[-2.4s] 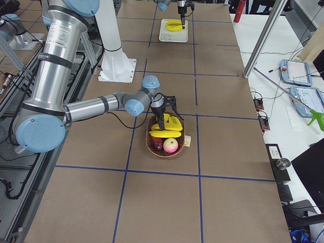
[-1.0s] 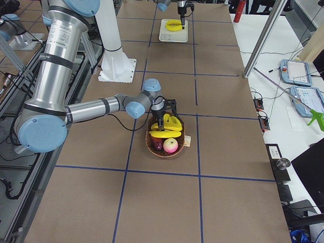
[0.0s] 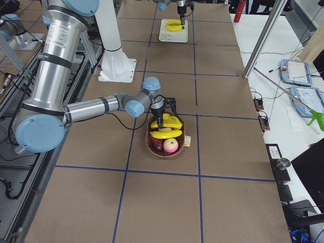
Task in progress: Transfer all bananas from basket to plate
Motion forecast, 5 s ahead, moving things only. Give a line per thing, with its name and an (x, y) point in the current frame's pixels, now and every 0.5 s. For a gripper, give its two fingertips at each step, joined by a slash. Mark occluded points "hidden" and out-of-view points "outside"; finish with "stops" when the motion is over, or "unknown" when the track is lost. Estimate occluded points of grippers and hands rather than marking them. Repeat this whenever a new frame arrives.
yellow banana: (167, 125) (171, 112) (176, 100) (181, 84) (183, 69) (182, 58) (180, 51) (179, 49) stops
robot's left gripper: (182, 26)/(183, 30) (181, 26)/(182, 30) (182, 28)/(183, 31) (183, 33)/(185, 36) (182, 38)/(184, 39) (181, 39)/(184, 38) (179, 44)/(183, 41) (179, 48)/(184, 46) (179, 49)/(183, 48) stops
robot's right gripper: (162, 123)/(162, 128) (162, 112)/(162, 118) (169, 98)/(169, 104) (177, 85)/(178, 91) (177, 65)/(178, 71) (175, 53)/(176, 58) (173, 49)/(174, 54) (172, 47)/(172, 52) stops

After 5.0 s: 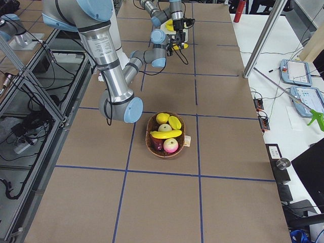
yellow banana: (178, 47) (180, 46) (181, 45) (182, 41) (180, 34) (179, 32) (179, 30) stops
robot's left gripper: (180, 50)/(182, 50) (181, 50)/(182, 49) (183, 49)/(185, 49) (188, 43)/(190, 44) (186, 37)/(188, 39) (180, 32)/(181, 35) (179, 30)/(181, 31) (183, 29)/(185, 30) (184, 27)/(187, 30) (184, 21)/(189, 25) (182, 21)/(186, 25)
robot's right gripper: (171, 45)/(172, 51) (171, 41)/(172, 53) (172, 43)/(173, 55) (172, 45)/(171, 57) (174, 54)/(172, 65) (176, 61)/(176, 71) (176, 62)/(176, 72) (176, 61)/(176, 71) (176, 61)/(176, 71) (176, 63)/(176, 73) (173, 73)/(174, 83)

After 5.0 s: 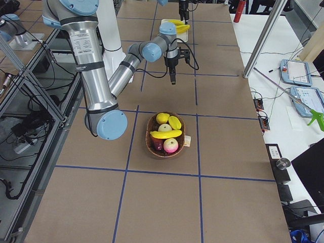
yellow banana: (166, 134) (166, 134) (166, 134) (166, 134) (166, 134) (166, 133) (166, 132) (166, 131) (175, 119) (183, 104) (188, 85)
robot's left gripper: (182, 22)/(185, 25) (179, 28)/(182, 32) (178, 30)/(180, 34) (177, 30)/(180, 34) (177, 30)/(180, 34) (177, 30)/(180, 34) (177, 30)/(180, 34) (176, 31)/(179, 35) (175, 32)/(179, 36) (176, 33)/(179, 36) (179, 35)/(181, 37)
robot's right gripper: (173, 74)/(174, 84) (166, 91)/(168, 102) (163, 108)/(166, 121) (162, 125)/(165, 140) (163, 127)/(164, 141) (161, 127)/(163, 141) (161, 130)/(162, 139) (160, 129)/(161, 136) (166, 121)/(167, 128) (178, 102)/(180, 109) (187, 79)/(189, 85)

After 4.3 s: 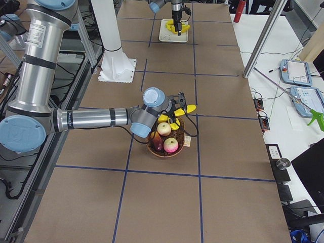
yellow banana: (181, 111) (186, 92) (191, 73) (191, 60) (188, 55) (185, 49) (185, 49) (185, 49) (185, 49) (185, 48) (186, 46)
robot's left gripper: (176, 32)/(179, 36) (178, 34)/(180, 37) (180, 35)/(184, 36) (184, 39)/(190, 38) (186, 43)/(194, 42) (186, 49)/(193, 48) (186, 50)/(192, 50) stops
robot's right gripper: (174, 110)/(175, 117) (185, 87)/(187, 94) (187, 69)/(189, 75) (183, 57)/(184, 63) (179, 51)/(180, 56) (178, 49)/(179, 54) (177, 49)/(178, 54) (177, 49)/(178, 54) (177, 49)/(177, 54) (176, 45)/(177, 57) (175, 44)/(176, 56)

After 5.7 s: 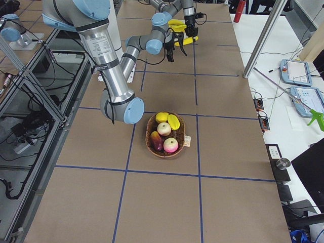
yellow banana: (187, 41) (184, 35) (181, 28) (179, 31) (180, 32) stops
robot's left gripper: (191, 42)/(194, 43) (185, 31)/(187, 32) (179, 27)/(181, 29) (180, 30)/(182, 32) (183, 34)/(185, 35) (186, 31)/(189, 32) (187, 25)/(191, 28) (189, 18)/(192, 21) (192, 6)/(191, 11) outside/(185, 3) outside
robot's right gripper: (174, 50)/(173, 61) (178, 62)/(178, 72) (181, 81)/(183, 92) (180, 102)/(185, 115) (177, 111)/(183, 124) (177, 111)/(183, 124) (177, 112)/(183, 125) (176, 118)/(182, 132) (173, 135)/(180, 150) (168, 154)/(176, 171) (164, 161)/(169, 180)

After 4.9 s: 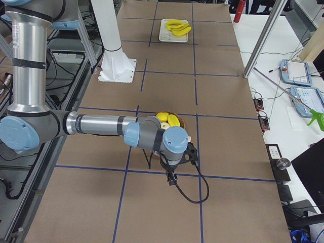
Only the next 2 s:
robot's right gripper: (164, 161)/(169, 179) (164, 161)/(168, 180) (165, 162)/(168, 181) (171, 160)/(173, 179) (170, 160)/(172, 179)

